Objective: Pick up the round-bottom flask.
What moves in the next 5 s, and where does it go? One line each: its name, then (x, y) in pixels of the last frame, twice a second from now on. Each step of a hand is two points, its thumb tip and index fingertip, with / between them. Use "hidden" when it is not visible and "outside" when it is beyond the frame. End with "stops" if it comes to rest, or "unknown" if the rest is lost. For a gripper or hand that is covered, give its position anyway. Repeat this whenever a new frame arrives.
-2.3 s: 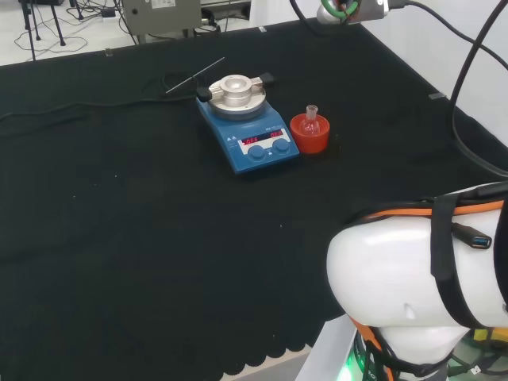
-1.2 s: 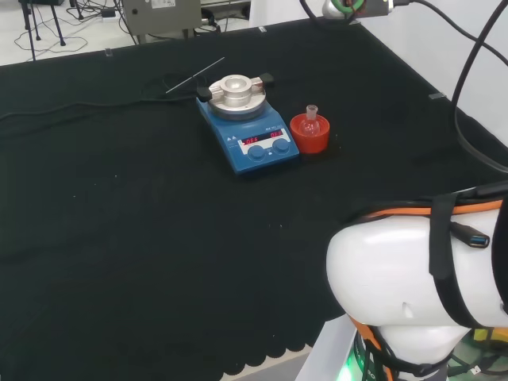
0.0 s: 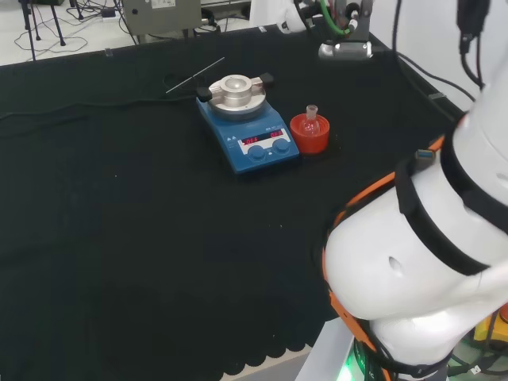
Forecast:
white robot hand: (284, 27)/(302, 3) (293, 39)/(307, 13) (301, 57)/(311, 30) (306, 73)/(314, 44) (308, 90)/(318, 59) (310, 104)/(322, 72) (310, 112)/(323, 83) (308, 118)/(323, 89) (306, 121)/(320, 92) (304, 122)/(317, 98) (303, 120)/(315, 104)

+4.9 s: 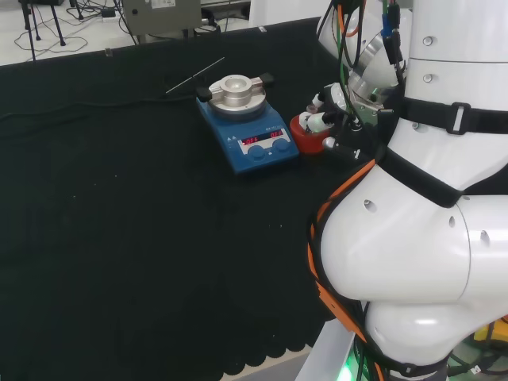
white robot hand: (303, 121)/(315, 104) (304, 119)/(314, 106) (303, 118)/(310, 109) (304, 116)/(311, 108) (304, 116)/(311, 104) (299, 121)/(310, 100) (296, 120)/(307, 102) (295, 119)/(305, 105) (295, 119)/(303, 107) (295, 116)/(302, 108) (296, 113)/(302, 106)

